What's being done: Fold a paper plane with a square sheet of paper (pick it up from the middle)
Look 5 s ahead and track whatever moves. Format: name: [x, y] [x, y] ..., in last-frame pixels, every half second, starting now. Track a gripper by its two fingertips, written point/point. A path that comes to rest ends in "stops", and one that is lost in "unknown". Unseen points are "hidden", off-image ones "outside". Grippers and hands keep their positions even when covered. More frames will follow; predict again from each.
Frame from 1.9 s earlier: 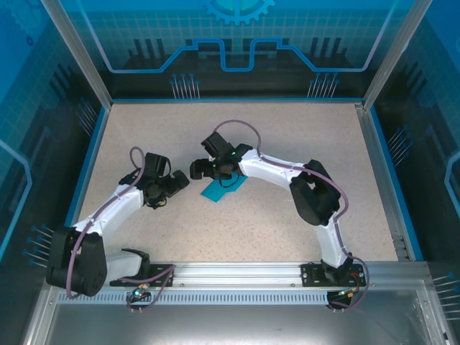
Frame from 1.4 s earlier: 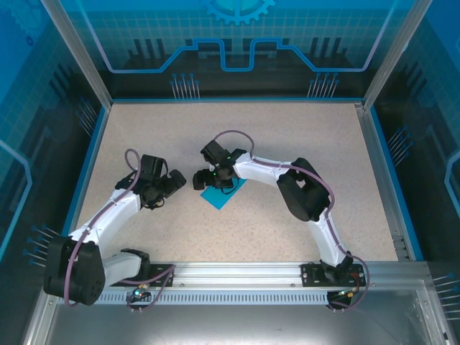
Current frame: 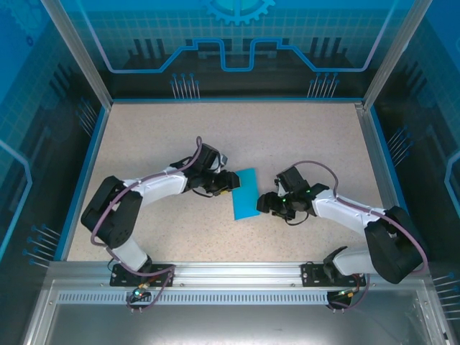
robot's left gripper: [231, 189]/[239, 186] [234, 191]/[241, 188] [234, 193]/[241, 190] [236, 195]/[243, 192] [236, 198]/[242, 196] [231, 190]/[238, 188] [228, 193]/[234, 191] [228, 193]/[234, 191] [228, 193]/[233, 191] [228, 193]/[233, 191] [229, 189]/[232, 188]
robot's right gripper: [259, 208]/[272, 213] [257, 210]/[263, 213] [257, 212]/[260, 214] [256, 210]/[256, 211] [247, 202]/[247, 202] [243, 201]/[243, 201] [240, 200]/[240, 200] stops

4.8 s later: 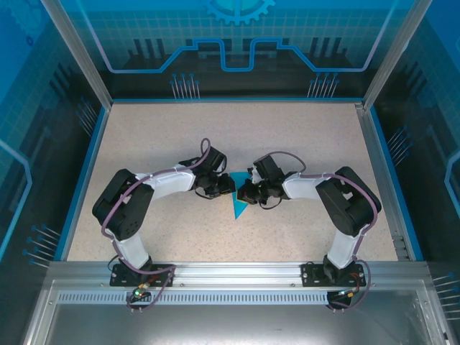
robot's left gripper: [228, 192]/[233, 191] [231, 185]/[232, 185] [232, 186]/[233, 186] [232, 186]/[233, 186] [232, 186]/[233, 186] [232, 186]/[233, 186] [232, 186]/[233, 186] [220, 178]/[221, 177] [221, 185]/[222, 185] [222, 189]/[223, 188] [229, 193]/[229, 192]

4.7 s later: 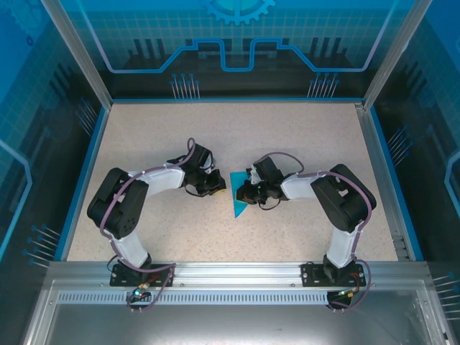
robot's left gripper: [224, 190]/[225, 189] [232, 195]/[232, 195] [234, 197]/[234, 197] [234, 196]/[234, 196] [234, 196]/[234, 196] [234, 196]/[234, 196] [235, 195]/[235, 195] [238, 194]/[239, 194] [237, 198]/[237, 198] stops
robot's right gripper: [236, 198]/[237, 199] [237, 199]/[237, 199] [237, 199]/[237, 199] [237, 198]/[237, 198] [239, 198]/[239, 198] [243, 199]/[243, 199] [244, 200]/[244, 200] [244, 200]/[244, 200] [244, 200]/[244, 200] [250, 195]/[250, 195] [248, 191]/[248, 191]

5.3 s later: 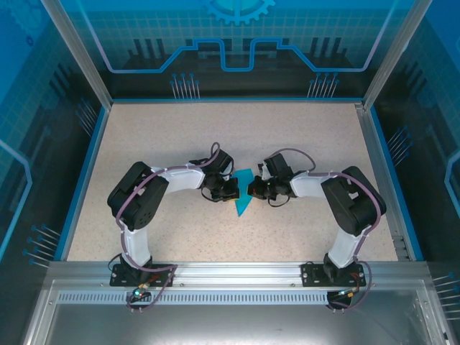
robot's left gripper: [236, 199]/[236, 199] [236, 199]/[236, 199] [236, 199]/[236, 199] [236, 199]/[236, 199] [236, 199]/[236, 199] [236, 199]/[236, 199] [236, 199]/[236, 199] [236, 199]/[236, 199] [236, 199]/[236, 199] [236, 198]/[236, 198] [228, 205]/[230, 204]
robot's right gripper: [248, 193]/[248, 193] [259, 188]/[259, 188] [248, 199]/[248, 199] [237, 210]/[237, 210] [238, 214]/[238, 214] [239, 213]/[239, 213] [238, 214]/[238, 214] [240, 208]/[240, 208] [241, 211]/[241, 211] [244, 204]/[244, 204] [242, 204]/[242, 204]

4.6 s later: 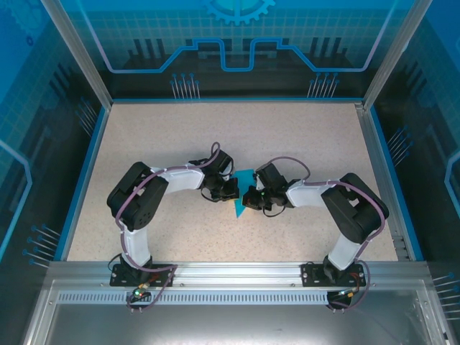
robot's left gripper: [236, 198]/[236, 198] [229, 209]/[230, 209] [235, 216]/[235, 216] [234, 215]/[234, 215] stops
robot's right gripper: [244, 204]/[244, 204] [241, 205]/[241, 205] [241, 205]/[241, 205] [240, 202]/[240, 202] [240, 208]/[240, 208] [240, 208]/[240, 208] [245, 203]/[245, 203] [254, 193]/[254, 193] [243, 202]/[243, 202] [252, 194]/[252, 194] [256, 187]/[256, 187]

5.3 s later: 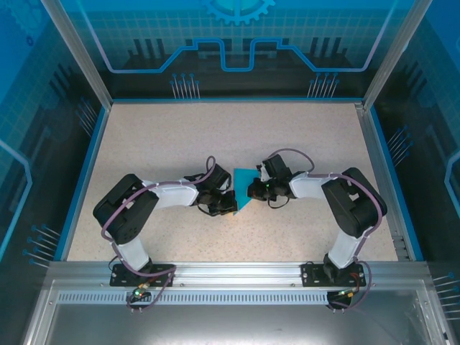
robot's left gripper: [235, 211]/[235, 211] [235, 211]/[235, 211] [235, 211]/[235, 211] [235, 212]/[235, 212] [230, 218]/[230, 218] [236, 199]/[237, 199] [234, 194]/[234, 194] [233, 194]/[233, 194] [224, 192]/[230, 191] [206, 191]/[224, 189] [206, 193]/[228, 196]
robot's right gripper: [248, 195]/[248, 195] [261, 187]/[261, 187] [243, 194]/[243, 194] [242, 199]/[242, 199] [241, 199]/[241, 199] [246, 184]/[256, 189] [252, 192]/[262, 197] [246, 192]/[251, 194] [248, 187]/[249, 187] [245, 190]/[245, 190] [247, 193]/[247, 193]

